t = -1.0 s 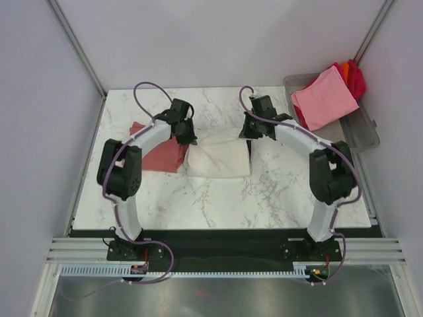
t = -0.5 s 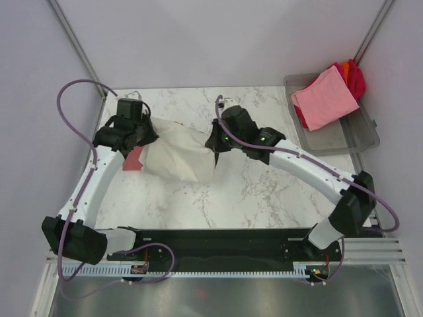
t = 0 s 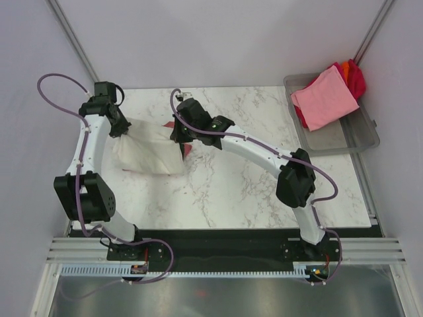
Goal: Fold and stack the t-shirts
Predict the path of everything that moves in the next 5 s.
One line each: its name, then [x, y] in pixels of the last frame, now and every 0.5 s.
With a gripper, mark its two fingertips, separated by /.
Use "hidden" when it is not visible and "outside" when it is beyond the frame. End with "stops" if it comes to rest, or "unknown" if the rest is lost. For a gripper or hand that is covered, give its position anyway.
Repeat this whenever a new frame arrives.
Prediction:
cream folded t-shirt: [148, 148] [147, 147] [151, 147] [151, 147] [151, 147] [151, 147] [151, 147] [148, 147] [130, 150] stops
dusty red folded t-shirt: [157, 147] [157, 147] [157, 147] [157, 147] [157, 147] [157, 147] [157, 147] [154, 147] [137, 149] stops
robot's left gripper: [124, 134]/[124, 134] [126, 133]/[126, 133] [119, 137]/[134, 128] [132, 121]/[147, 110] [188, 137]/[201, 131] [194, 145]/[206, 142] [189, 149]/[201, 147] [178, 148]/[190, 146] [176, 153]/[192, 150] [171, 174]/[191, 174] [163, 175]/[183, 175]
robot's right gripper: [173, 137]/[173, 137] [175, 135]/[175, 135] [180, 125]/[194, 127] [228, 118]/[242, 120] [257, 154]/[270, 156] [260, 155]/[273, 157] [261, 156]/[274, 159] [264, 157]/[277, 160] [264, 159]/[282, 161] [275, 168]/[295, 171] [274, 170]/[294, 175]

